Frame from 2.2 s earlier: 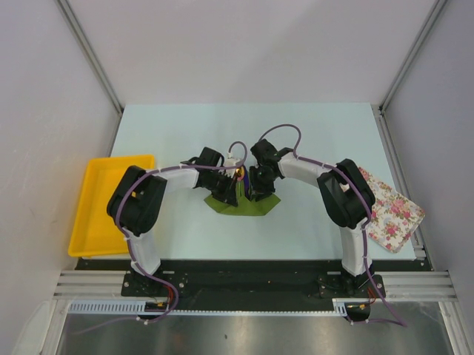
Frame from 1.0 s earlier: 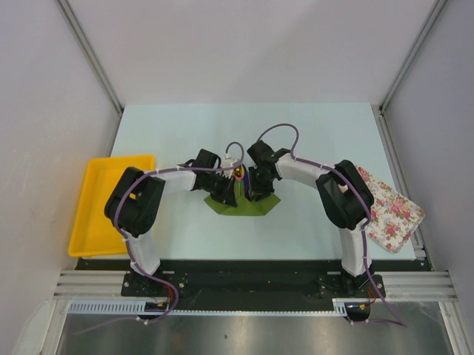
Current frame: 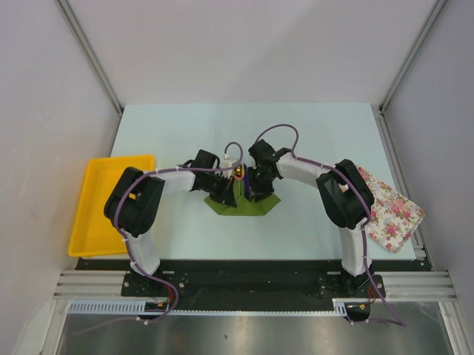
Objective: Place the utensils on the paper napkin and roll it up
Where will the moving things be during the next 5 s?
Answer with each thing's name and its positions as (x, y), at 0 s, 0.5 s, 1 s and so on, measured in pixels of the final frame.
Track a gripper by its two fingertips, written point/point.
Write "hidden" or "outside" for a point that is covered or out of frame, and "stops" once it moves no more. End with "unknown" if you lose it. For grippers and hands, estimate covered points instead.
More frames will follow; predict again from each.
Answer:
robot's left gripper: (236, 206)/(236, 206) (236, 206)/(236, 206) (236, 206)/(236, 206) (235, 209)/(236, 209) (238, 208)/(239, 208) (231, 197)/(233, 198) (236, 209)/(236, 210) stops
robot's right gripper: (249, 201)/(255, 201) (253, 202)/(257, 203) (249, 206)/(249, 206) (250, 208)/(250, 208) (250, 209)/(250, 209) (250, 209)/(250, 209) (250, 209)/(250, 209) (250, 208)/(251, 209) (250, 208)/(251, 208) (249, 208)/(249, 208) (251, 213)/(251, 213)

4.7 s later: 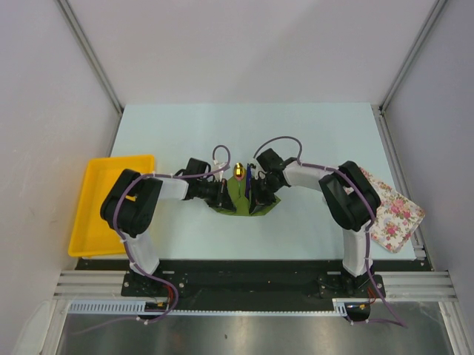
green paper napkin: (242, 197) (242, 197) (242, 197) (242, 197) (242, 197) (242, 197) (242, 197) (241, 197) (239, 197) (234, 197) (232, 197)
robot's left gripper: (236, 209)/(236, 209) (235, 209)/(237, 209) (241, 199)/(242, 199) (247, 204)/(248, 204) (247, 205)/(248, 205) (247, 205)/(248, 205) (247, 205)/(248, 205) (247, 205)/(247, 204) (246, 205)/(247, 204) (246, 204)/(247, 204) (238, 197)/(240, 196)
robot's right gripper: (251, 213)/(251, 213) (251, 212)/(251, 212) (251, 212)/(251, 212) (251, 211)/(251, 211) (251, 211)/(252, 211) (264, 193)/(275, 195) (269, 198)/(281, 201) (254, 199)/(262, 204) (255, 201)/(259, 203) (247, 200)/(248, 200) (245, 200)/(245, 200)

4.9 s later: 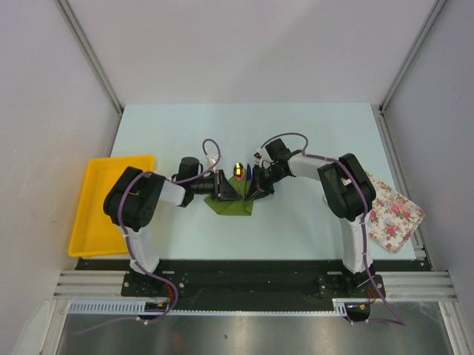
robot's left gripper: (241, 197)/(242, 197) (230, 206)/(234, 204) (230, 203)/(232, 203) (228, 203)/(232, 202) (221, 198)/(227, 195) (222, 193)/(227, 189) (227, 189)/(228, 188) (230, 189)/(230, 189) (228, 195)/(228, 195) stops
robot's right gripper: (245, 200)/(246, 201) (242, 200)/(242, 200) (239, 201)/(240, 201) (234, 199)/(240, 202) (229, 196)/(239, 202) (227, 194)/(237, 201) (228, 194)/(237, 201) (230, 193)/(238, 199) (230, 192)/(238, 197) (239, 189)/(241, 191) (238, 190)/(238, 190)

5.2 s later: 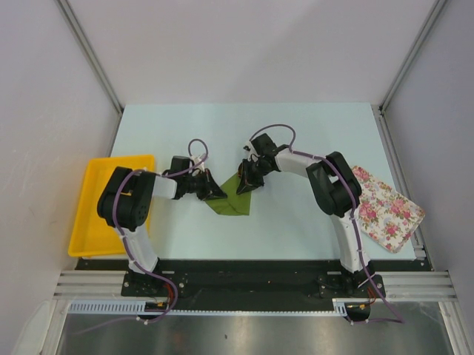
robot's left gripper: (226, 195)/(226, 195) (234, 192)/(236, 192) (238, 204)/(238, 204) (237, 204)/(237, 204) (237, 204)/(237, 203) (235, 199)/(237, 199) (240, 205)/(240, 205) (240, 205)/(240, 205) (240, 205)/(240, 205) (240, 205)/(240, 205) (214, 196)/(224, 193)

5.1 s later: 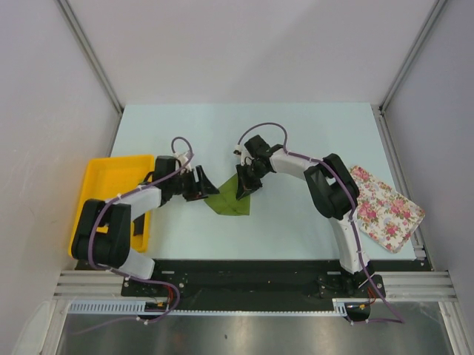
green paper napkin: (232, 197) (233, 196) (234, 196) (235, 196) (241, 194) (241, 194) stops
robot's left gripper: (208, 196)/(219, 192) (212, 199)/(221, 196) (226, 195)/(232, 193) (224, 201)/(224, 201) (241, 206)/(241, 206) (242, 206)/(242, 206) (242, 206)/(242, 206) (242, 206)/(242, 206) (246, 205)/(246, 205) (254, 203)/(254, 203) (253, 204)/(253, 204)
robot's right gripper: (239, 198)/(239, 198) (238, 199)/(238, 199) (239, 198)/(239, 198) (239, 198)/(239, 198) (239, 198)/(239, 198) (240, 195)/(240, 195) (248, 191)/(248, 191) (245, 196)/(245, 196) stops

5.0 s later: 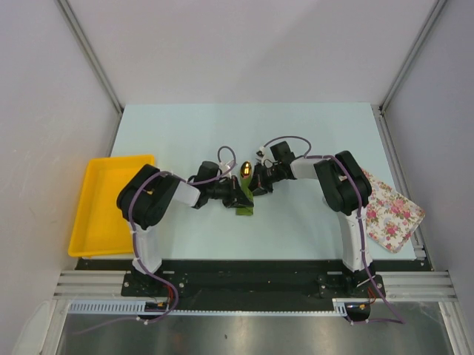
robot's left gripper: (253, 205)/(253, 205) (251, 204)/(251, 204) (251, 204)/(252, 204) (251, 205)/(253, 203) (249, 205)/(253, 202) (249, 204)/(253, 202) (249, 204)/(253, 201) (247, 195)/(249, 194) (248, 206)/(248, 206) stops
robot's right gripper: (244, 196)/(244, 196) (248, 185)/(252, 187) (243, 182)/(248, 185) (247, 188)/(247, 188) (251, 188)/(254, 189) (247, 186)/(254, 188) (250, 187)/(250, 187) (250, 187)/(250, 187) (250, 186)/(250, 186) (251, 186)/(251, 186) (247, 182)/(255, 183)

